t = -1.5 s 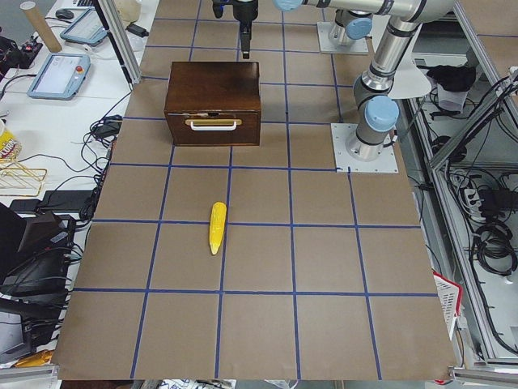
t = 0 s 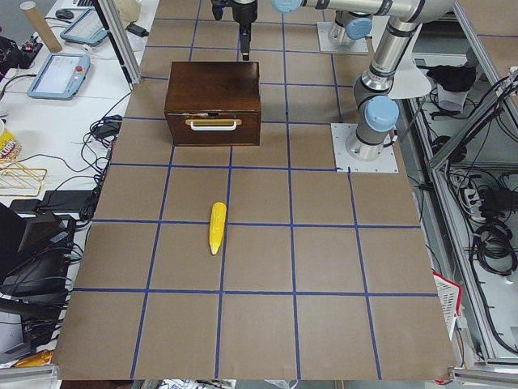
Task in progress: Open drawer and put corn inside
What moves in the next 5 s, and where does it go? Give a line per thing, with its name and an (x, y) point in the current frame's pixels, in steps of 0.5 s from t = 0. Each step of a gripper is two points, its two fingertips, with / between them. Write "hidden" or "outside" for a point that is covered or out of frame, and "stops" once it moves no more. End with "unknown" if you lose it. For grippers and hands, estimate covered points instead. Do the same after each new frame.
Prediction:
robot's left gripper: (246, 61)/(247, 44) (246, 62)/(247, 45) (237, 61)/(238, 44) (229, 79)/(229, 62) (219, 119)/(221, 99) (212, 144)/(215, 123) (207, 148)/(212, 128) stops

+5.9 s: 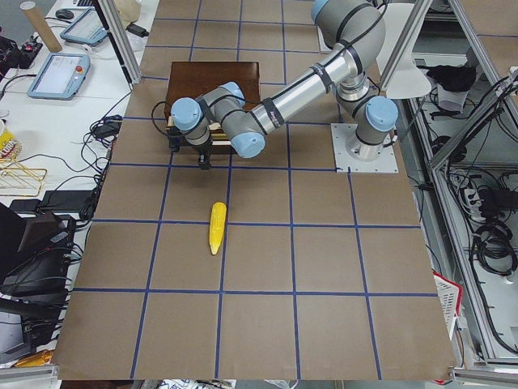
wooden drawer with white handle: (213, 122) (213, 125) (213, 128) stops
robot's left gripper: (209, 165)/(209, 143) (209, 172)/(209, 150) (208, 174)/(208, 151) (209, 176)/(209, 153) (209, 179)/(208, 157) (208, 192)/(208, 169) (213, 209)/(211, 185) (220, 221)/(209, 200) (222, 225)/(207, 208) (225, 226)/(211, 209) (225, 227)/(212, 210)

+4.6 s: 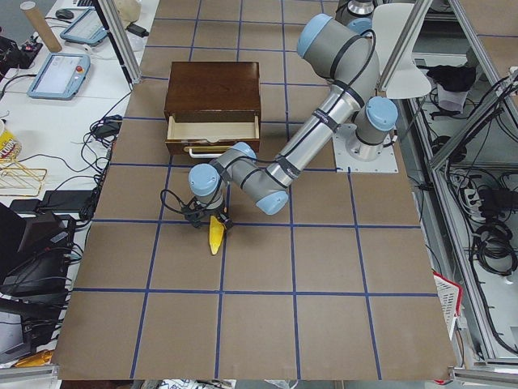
yellow corn cob: (217, 227) (215, 228) (213, 228) (211, 219) (210, 207) (208, 195) (211, 175) (214, 151) (217, 133) (216, 128) (216, 124)
robot's left gripper: (226, 226)/(211, 209) (225, 226)/(212, 210) (221, 223)/(214, 215) (219, 221)/(215, 217) (216, 215)/(212, 211) (215, 194)/(213, 189) (226, 167)/(225, 162) (225, 145)/(226, 141) (229, 132)/(231, 128) (228, 126)/(230, 122) (225, 127)/(228, 121)

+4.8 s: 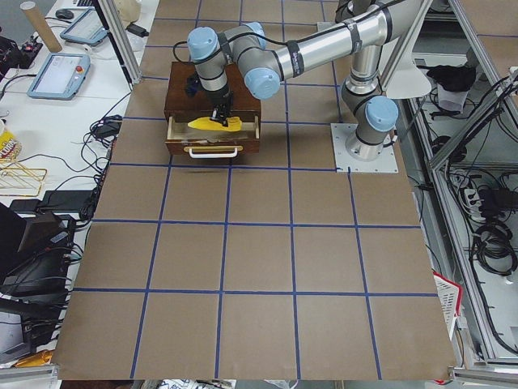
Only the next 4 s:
robot's left gripper: (226, 126)/(229, 122) (221, 130)/(229, 115) (219, 130)/(228, 111) (219, 123)/(226, 103) (221, 94)/(222, 76) (229, 67)/(231, 51) (239, 61)/(242, 46) (238, 55)/(242, 40) (239, 54)/(243, 39)

